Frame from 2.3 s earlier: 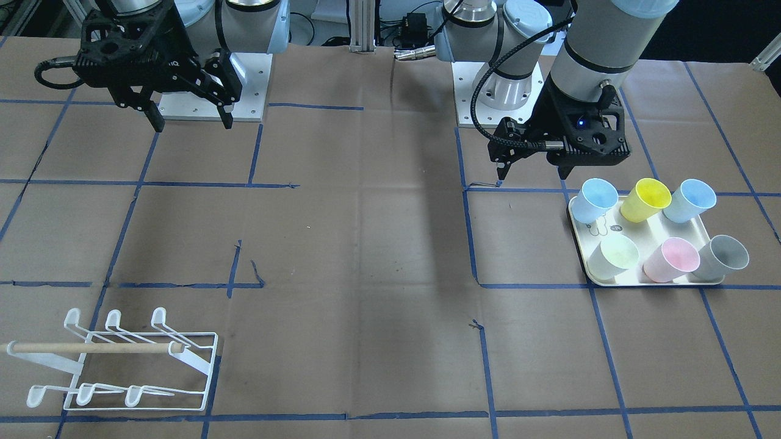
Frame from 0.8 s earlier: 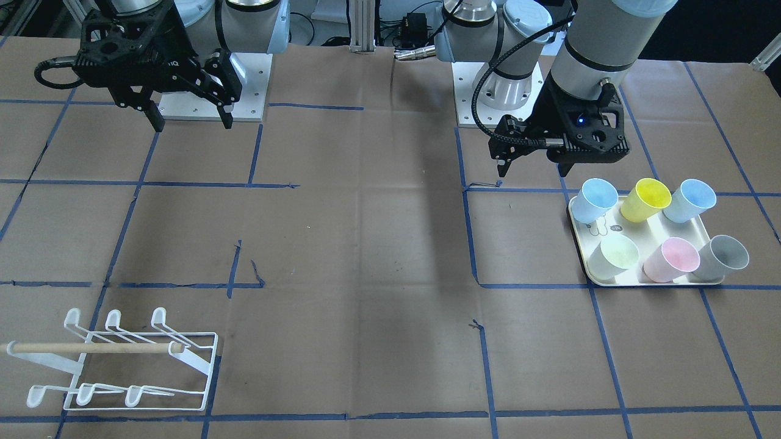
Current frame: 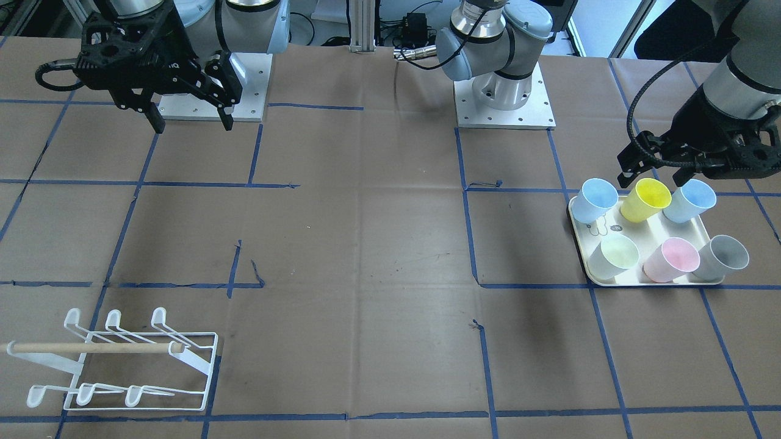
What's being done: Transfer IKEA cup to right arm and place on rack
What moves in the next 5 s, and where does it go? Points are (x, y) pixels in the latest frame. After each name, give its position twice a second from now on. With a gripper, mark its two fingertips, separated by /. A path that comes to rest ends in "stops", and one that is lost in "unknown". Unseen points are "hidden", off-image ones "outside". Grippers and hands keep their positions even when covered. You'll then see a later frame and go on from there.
white cup: (614, 256) (614, 256) (614, 256) (614, 256) (614, 256) (614, 256) (629, 254) (645, 251) (608, 257) (538, 268) (469, 279)
robot's left gripper: (671, 182)/(620, 184) (661, 207)/(614, 209) (636, 236)/(593, 238) (614, 245)/(574, 246) (614, 246)/(576, 246) (604, 251)/(594, 251) (622, 250)/(620, 250) (649, 238)/(648, 238) (587, 232)/(585, 232) (502, 251)/(501, 250) (447, 258)/(446, 257)
robot's right gripper: (228, 127)/(166, 130) (228, 127)/(166, 130) (228, 127)/(166, 130) (228, 127)/(166, 130) (228, 127)/(167, 130) (229, 128)/(167, 131) (231, 134)/(170, 137) (239, 156)/(178, 162) (265, 179)/(205, 195) (281, 183)/(233, 201) (282, 165)/(263, 187)

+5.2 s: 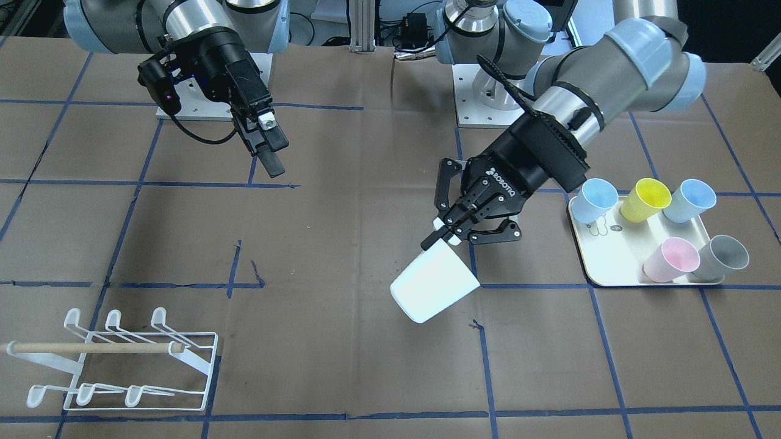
white cup: (434, 284) (395, 250) (356, 216) (334, 197) stops
robot's left gripper: (427, 252)/(425, 251) (371, 204)/(370, 203) (339, 177)/(338, 176) (331, 170)/(330, 168) (330, 169)/(330, 167) (331, 169)/(330, 168) (330, 169)/(330, 168) (330, 168)/(329, 167) (330, 168)/(329, 167) (330, 168)/(329, 167) (336, 175)/(328, 165)
robot's right gripper: (280, 151)/(278, 175) (277, 148)/(290, 166) (284, 168)/(292, 178) (298, 177)/(302, 183) (315, 188)/(316, 192) (328, 198)/(327, 200) (328, 197)/(328, 200) (328, 201)/(328, 203) (330, 206)/(329, 207) stops

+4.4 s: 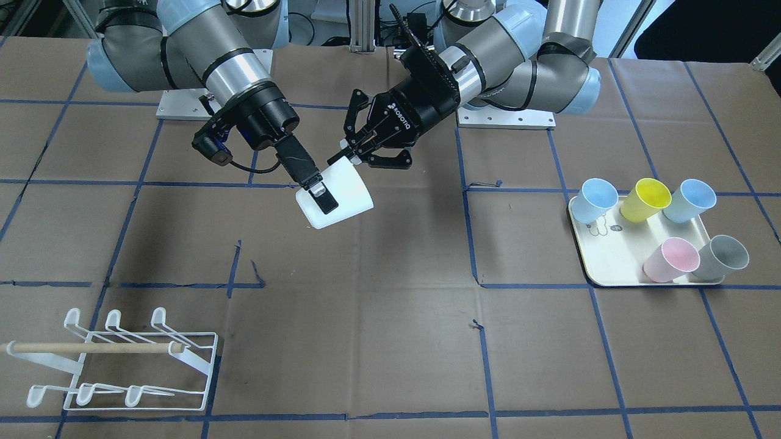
white cup: (334, 195) (335, 194) (325, 200) (288, 227) (250, 253) (203, 290) (145, 339) (98, 385) (102, 413) (111, 408) (125, 403)
robot's left gripper: (330, 168)/(329, 167) (332, 171)/(329, 166) (363, 191)/(329, 150) (424, 202)/(379, 157) (483, 235)/(432, 207) (543, 226)/(488, 223) (560, 180)/(505, 183) (563, 168)/(508, 170) (610, 151)/(558, 152) (637, 127)/(592, 127) (640, 148)/(597, 148)
robot's right gripper: (332, 209)/(331, 209) (333, 207)/(332, 208) (332, 208)/(331, 209) (320, 219)/(320, 220) (272, 253)/(265, 256) (209, 303)/(180, 304) (142, 349)/(94, 349) (113, 401)/(57, 401) (118, 430)/(64, 429) (131, 421)/(82, 420) (137, 414)/(87, 413)

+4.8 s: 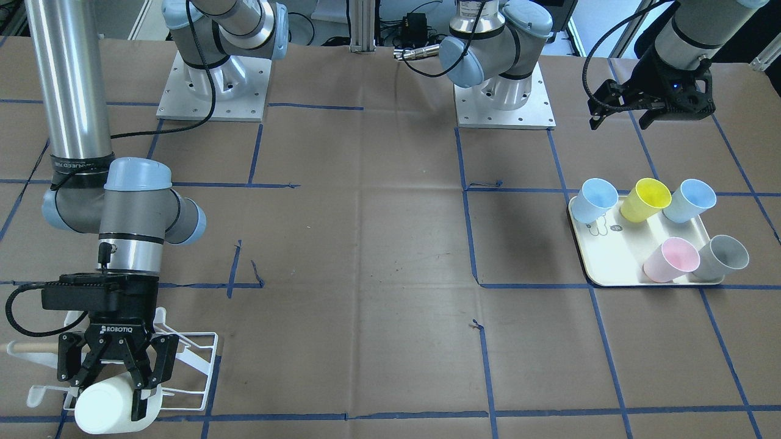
white cup: (117, 405) (139, 400) stops
light blue cup: (594, 200) (594, 200) (594, 200) (594, 200) (608, 204) (623, 209) (638, 214) (598, 233) (552, 252) (511, 267) (450, 279)
robot's left gripper: (640, 135)/(596, 136) (631, 169)/(589, 169) (606, 185)/(567, 185) (597, 192)/(559, 191) (593, 194)/(569, 194) (594, 194)/(593, 194) (620, 200)/(619, 200) (596, 215)/(595, 214) (529, 226)/(528, 225) (481, 238)/(480, 236) (421, 253)/(419, 252)
robot's right gripper: (137, 416)/(88, 414) (143, 409)/(78, 408) (135, 402)/(62, 401) (134, 337)/(49, 339) (179, 220)/(108, 232) (245, 176)/(199, 207) (240, 175)/(226, 205) (248, 168)/(250, 196) (246, 165)/(252, 192) (250, 175)/(255, 197) (262, 172)/(273, 190)

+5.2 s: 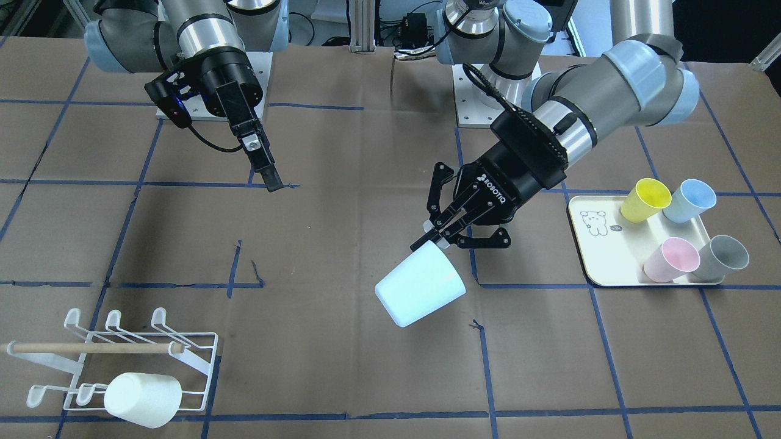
light blue cup: (420, 285) (399, 267) (378, 248) (356, 229) (354, 226) (355, 226) (355, 226) (355, 225) (356, 224) (356, 222) (330, 237)
robot's left gripper: (403, 248)/(402, 247) (370, 212)/(370, 211) (353, 200)/(352, 199) (352, 200)/(351, 199) (352, 199)/(351, 198) (352, 199)/(351, 198) (352, 199)/(351, 198) (352, 198)/(351, 197) (352, 198)/(351, 197) (359, 206)/(347, 189) (399, 224)/(360, 173)
robot's right gripper: (266, 167)/(280, 185) (270, 176)/(285, 188) (290, 187)/(299, 195) (305, 199)/(308, 207) (317, 217)/(317, 222) (330, 237)/(328, 239) (342, 244)/(338, 245) (345, 247)/(340, 247) stops

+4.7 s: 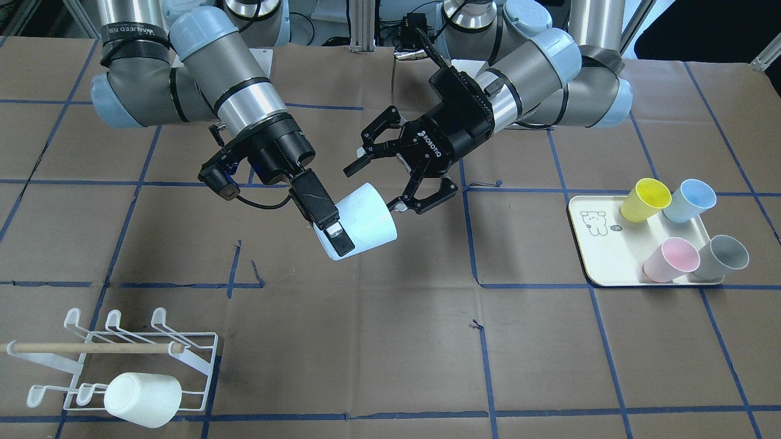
light blue cup: (356, 222) (316, 246) (276, 269) (193, 294) (95, 319) (40, 368) (3, 421) (14, 411) (27, 403) (42, 400) (57, 398)
robot's left gripper: (370, 213)/(346, 181) (424, 227)/(383, 175) (492, 249)/(443, 203) (553, 287)/(497, 266) (564, 234)/(508, 229) (558, 178)/(504, 177) (561, 171)/(507, 172) stops
robot's right gripper: (348, 251)/(344, 251) (343, 257)/(338, 257) (283, 291)/(276, 293) (174, 326)/(149, 330) (68, 352)/(15, 357) (3, 416)/outside outside outside (33, 425)/outside (38, 417)/outside (18, 404)/outside

